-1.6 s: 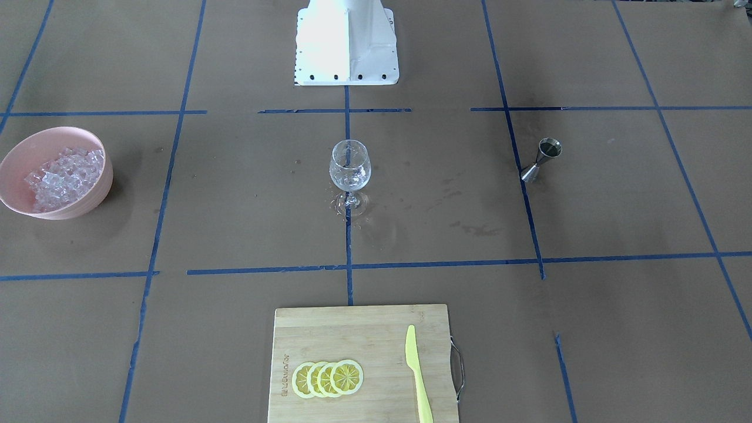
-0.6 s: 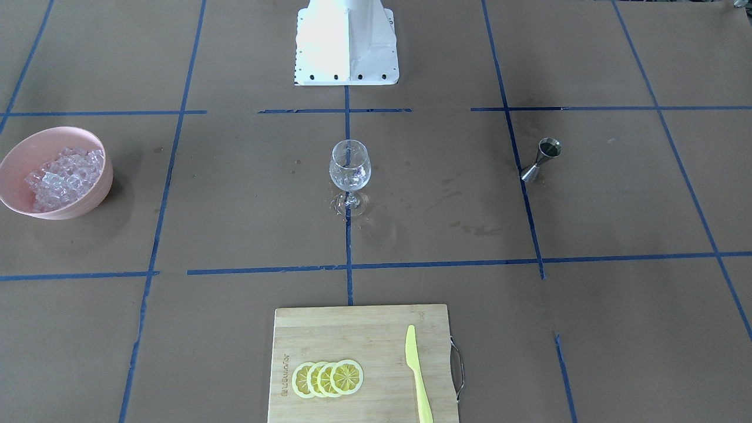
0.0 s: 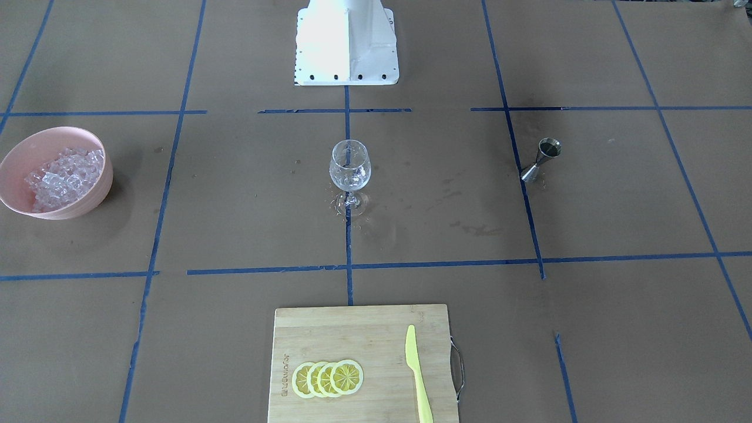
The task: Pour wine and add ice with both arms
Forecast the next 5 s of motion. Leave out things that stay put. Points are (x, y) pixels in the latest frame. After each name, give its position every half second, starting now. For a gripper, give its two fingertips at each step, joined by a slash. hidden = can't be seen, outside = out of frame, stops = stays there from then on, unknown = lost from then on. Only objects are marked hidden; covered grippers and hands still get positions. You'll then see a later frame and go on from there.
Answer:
robot's left gripper: outside outside outside/(736, 130) (688, 166)/(640, 141) (630, 163)/(586, 145) (590, 151)/(548, 139) (571, 147)/(530, 138) (559, 159)/(520, 151) (549, 168)/(515, 161) (550, 170)/(520, 164) (551, 170)/(521, 163)

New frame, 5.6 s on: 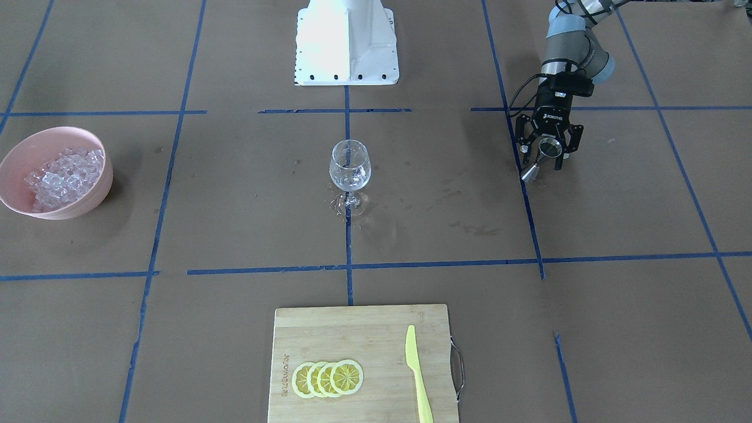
steel jigger: (541, 160) (541, 160) (542, 160) (542, 160) (542, 160) (543, 159) (544, 159) (527, 154) (510, 149) (472, 153) (435, 155)
robot's left gripper: (557, 169)/(527, 164) (553, 171)/(531, 167) (550, 171)/(533, 168) (549, 171)/(533, 168) (548, 171)/(532, 168) (546, 171)/(534, 169) (544, 170)/(535, 168) (542, 168)/(533, 167) (512, 165)/(502, 163) (473, 173)/(463, 170) (438, 175)/(428, 172)

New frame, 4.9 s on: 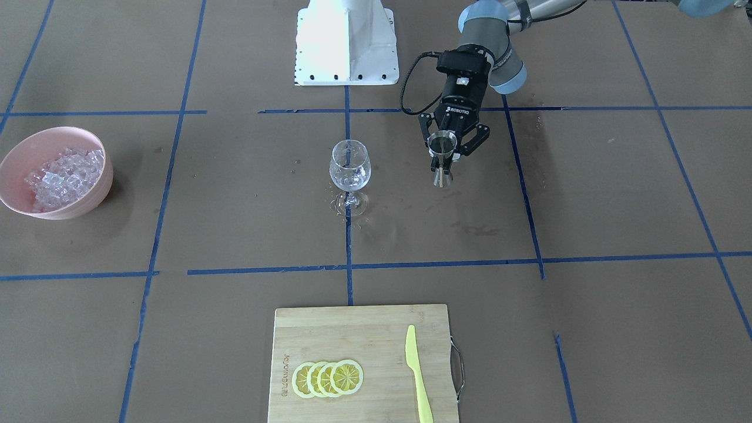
steel jigger: (442, 155) (416, 156) (396, 156) (394, 155) (392, 153) (390, 151) (390, 147) (390, 143) (390, 139) (392, 133) (419, 121)
robot's left gripper: (446, 175)/(436, 172) (415, 175)/(405, 173) (403, 174)/(394, 173) (398, 171)/(390, 171) (395, 168)/(389, 170) (396, 165)/(392, 168) (395, 162)/(393, 166) (394, 155)/(394, 160) (394, 154)/(394, 159) (395, 147)/(394, 152) (414, 133)/(411, 139)

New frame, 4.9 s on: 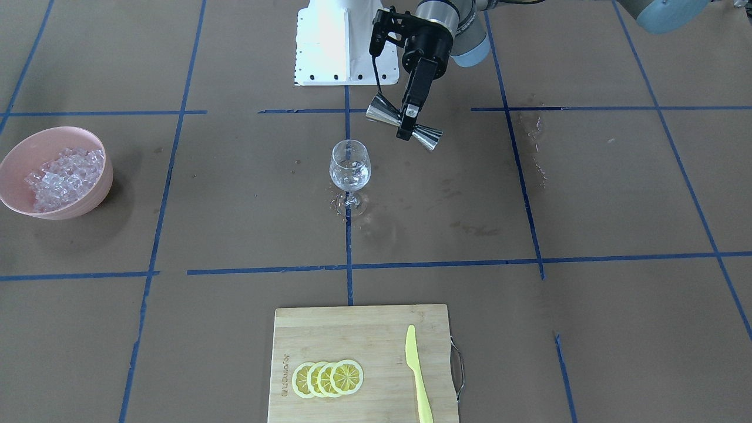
steel jigger: (403, 122) (466, 117) (528, 111) (553, 112) (562, 115) (571, 118) (565, 129) (557, 142) (549, 155) (546, 156) (543, 158)
robot's left gripper: (405, 136)/(403, 142) (461, 134)/(457, 139) (536, 123)/(529, 127) (558, 120)/(549, 122) (568, 126)/(557, 124) (569, 132)/(559, 129) (570, 145)/(561, 141) (553, 160)/(545, 156) (546, 168)/(537, 165) (540, 170)/(531, 167) (539, 171)/(531, 168)

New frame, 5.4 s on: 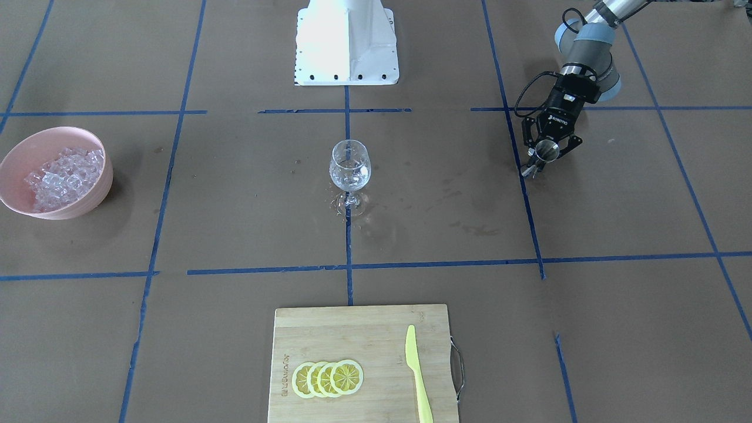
robot's left gripper: (538, 171)/(530, 167) (538, 171)/(529, 167) (544, 171)/(525, 163) (554, 170)/(520, 156) (556, 167)/(519, 151) (561, 161)/(522, 145) (578, 163)/(536, 148) (634, 204)/(585, 188) outside/(692, 224) outside outside

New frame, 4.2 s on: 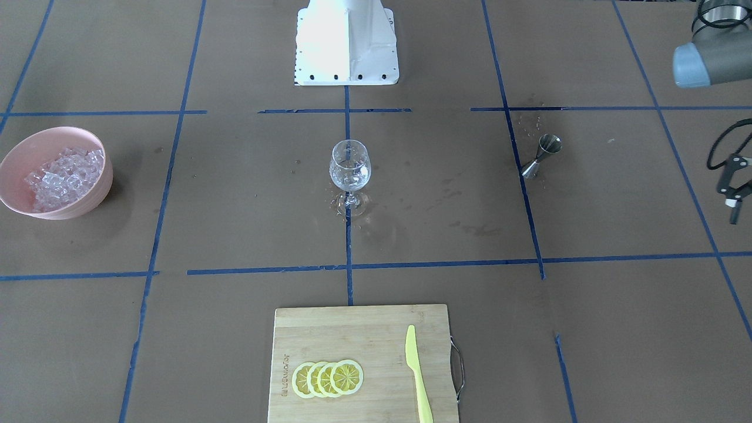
robot's left gripper: outside/(733, 223) outside outside outside outside outside stops
robot's right gripper: outside outside outside outside outside (26, 170)/outside (51, 170)/(9, 176) (63, 167)/(17, 178) (76, 171)/(35, 183) (75, 173)/(40, 184) (75, 177)/(49, 185)

